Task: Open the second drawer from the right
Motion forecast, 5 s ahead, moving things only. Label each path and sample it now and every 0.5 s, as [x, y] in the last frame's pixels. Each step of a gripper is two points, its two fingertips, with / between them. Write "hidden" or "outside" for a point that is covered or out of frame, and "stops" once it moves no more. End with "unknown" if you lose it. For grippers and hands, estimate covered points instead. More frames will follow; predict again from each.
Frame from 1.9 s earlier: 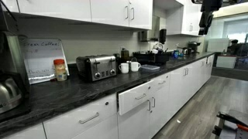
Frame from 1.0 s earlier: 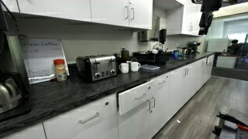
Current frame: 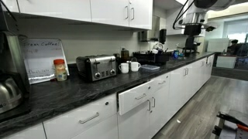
gripper: [186, 54]/[187, 56] [176, 68]/[178, 71] [174, 71]/[176, 75] [173, 71]/[176, 75] [161, 71]/[166, 75] [151, 76]/[157, 81] [146, 81]/[153, 86] [144, 82]/[152, 88] stops

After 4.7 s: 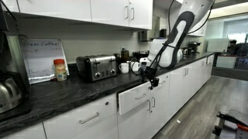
gripper: [142, 82]/[151, 89] [142, 83]/[150, 89] [141, 83]/[149, 90] [141, 83]/[149, 90] [141, 85]/[149, 91] [139, 85]/[147, 92] [137, 84]/[145, 91] [138, 86]/[146, 93] [138, 86]/[146, 93] [140, 87]/[148, 94] [146, 89]/[155, 96]

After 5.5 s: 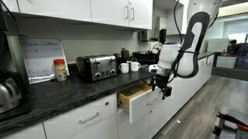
white drawer with wooden interior: [141, 101] [141, 101] [141, 101] [140, 101] [140, 101] [141, 101] [144, 103] [147, 105] stops
gripper: [153, 91]/[163, 99] [154, 88]/[163, 96] [147, 83]/[156, 91] [146, 94]/[155, 101] [146, 94]/[155, 100] [147, 96]/[157, 101] [153, 97]/[163, 101] [159, 99]/[170, 104] [154, 90]/[164, 95] [148, 77]/[156, 82] [147, 71]/[151, 74]

